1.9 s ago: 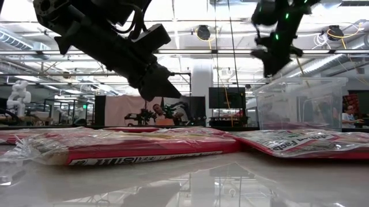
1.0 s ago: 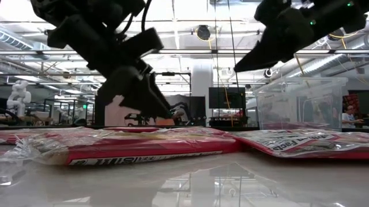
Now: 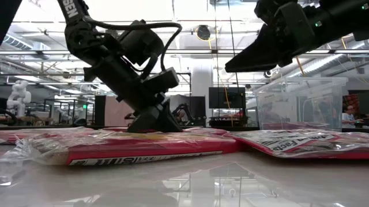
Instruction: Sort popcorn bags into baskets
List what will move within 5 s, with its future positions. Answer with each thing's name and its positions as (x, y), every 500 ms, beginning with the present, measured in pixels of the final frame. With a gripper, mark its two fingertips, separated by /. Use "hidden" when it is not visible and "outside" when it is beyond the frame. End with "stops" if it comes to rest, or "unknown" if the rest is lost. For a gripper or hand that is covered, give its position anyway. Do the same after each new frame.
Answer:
red popcorn bag: (192, 132) (187, 104) (188, 90) (196, 84) (204, 88) (204, 95) (201, 100) (199, 102) (200, 106) (206, 93) (230, 58)
robot's left gripper: (179, 135)/(179, 136) (180, 72)/(180, 72) (174, 63)/(174, 63) (182, 49)/(182, 49) (194, 55)/(194, 55) (200, 67)/(200, 67) (207, 80)/(207, 80) (211, 77)/(211, 77) (210, 82)/(211, 82) (193, 77)/(199, 75) (179, 89)/(184, 89)
robot's right gripper: (228, 66)/(227, 69) (226, 65)/(228, 66) (215, 71)/(218, 73) (214, 72)/(218, 76) (210, 69)/(216, 81) (214, 79)/(222, 92) (215, 80)/(223, 94) (210, 90)/(219, 105) (206, 96)/(209, 101) (212, 80)/(212, 81) (234, 37)/(234, 38)

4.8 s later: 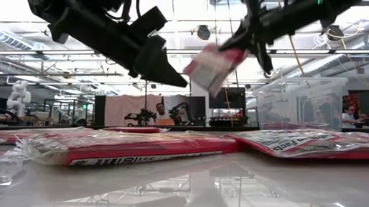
red popcorn bag: (214, 68) (253, 42) (279, 48) (288, 69) (293, 89) (296, 95) (298, 121) stops
robot's left gripper: (181, 82)/(186, 83) (182, 83)/(187, 83) (182, 83)/(187, 82) (182, 84)/(187, 83) (182, 85)/(187, 84) (182, 85)/(188, 83) (182, 85)/(188, 84) (182, 85)/(188, 84) (178, 96)/(183, 97) (169, 109)/(173, 108) (166, 83)/(169, 81)
robot's right gripper: (221, 49)/(221, 49) (255, 26)/(256, 26) (280, 36)/(280, 36) (280, 64)/(280, 63) (287, 78)/(287, 78) (290, 83)/(290, 83) (285, 85)/(292, 84) (278, 87)/(284, 86) (285, 102)/(291, 101) (287, 100)/(293, 100) (282, 91)/(288, 92)

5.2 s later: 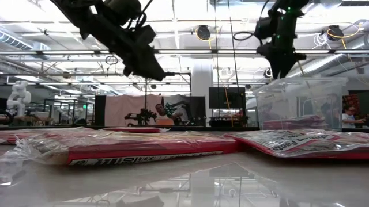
red popcorn bag: (298, 121) (298, 121) (298, 121) (298, 121) (298, 121) (294, 122) (290, 122) (292, 114) (295, 104) (293, 101) (292, 100)
robot's left gripper: (163, 79)/(166, 76) (159, 72)/(162, 67) (166, 61)/(170, 53) (166, 61)/(170, 53) (166, 60)/(170, 53) (167, 60)/(170, 52) (166, 61)/(170, 53) (168, 58)/(172, 50) (168, 58)/(172, 51) (169, 56)/(172, 49) (169, 55)/(173, 48)
robot's right gripper: (275, 77)/(281, 78) (285, 76)/(287, 76) (287, 87)/(289, 87) (305, 102)/(306, 102) (300, 111)/(305, 110) (300, 120)/(306, 119) (304, 124)/(305, 123) (297, 104)/(297, 104) (294, 90)/(294, 90) (290, 86)/(290, 86) (287, 79)/(287, 79)

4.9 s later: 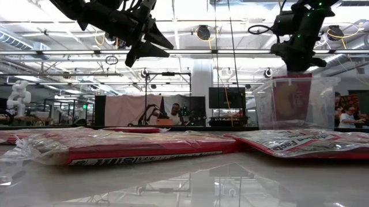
red popcorn bag: (292, 98) (295, 108) (298, 118) (302, 122) (305, 121) stops
robot's right gripper: (288, 82)/(288, 82) (278, 68)/(278, 68) (282, 79)/(282, 79) (291, 106)/(299, 105) (290, 103)/(298, 102) (297, 103)/(301, 102) (304, 116)/(310, 114) (306, 121)/(308, 120) (306, 115)/(306, 115) (301, 102)/(301, 102) (295, 101)/(295, 101)

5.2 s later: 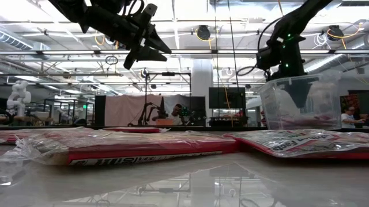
red popcorn bag: (306, 120) (304, 120) (303, 120) (303, 122) (298, 123) (299, 114) (295, 105) (295, 112) (296, 119) (296, 122) (295, 122)
robot's right gripper: (299, 106)/(301, 106) (296, 110)/(304, 108) (297, 112)/(302, 111) (307, 123)/(310, 123) (304, 123)/(304, 123) (299, 109)/(299, 109) (292, 98)/(292, 98) (281, 75)/(281, 75) (269, 60)/(269, 60) (284, 77)/(284, 77) (292, 100)/(294, 101)

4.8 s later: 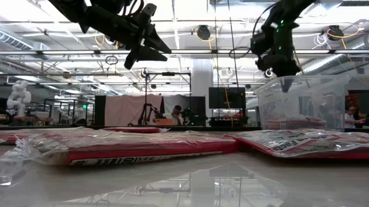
red popcorn bag: (296, 122) (294, 122) (293, 123) (292, 123) (290, 116) (293, 122) (293, 122) (293, 122) (294, 121) (299, 119) (300, 119)
clear plastic bin: (302, 105) (300, 105) (300, 105) (299, 105) (299, 105) (299, 105) (299, 105) (298, 105) (295, 105) stops
robot's right gripper: (286, 90)/(288, 91) (297, 115)/(301, 116) (299, 123)/(303, 123) (298, 124)/(298, 124) (293, 108)/(293, 108) (291, 97)/(291, 97) (280, 106)/(281, 106) (272, 113)/(273, 111) (270, 118)/(271, 117) (275, 122)/(276, 119) (277, 124)/(279, 121)

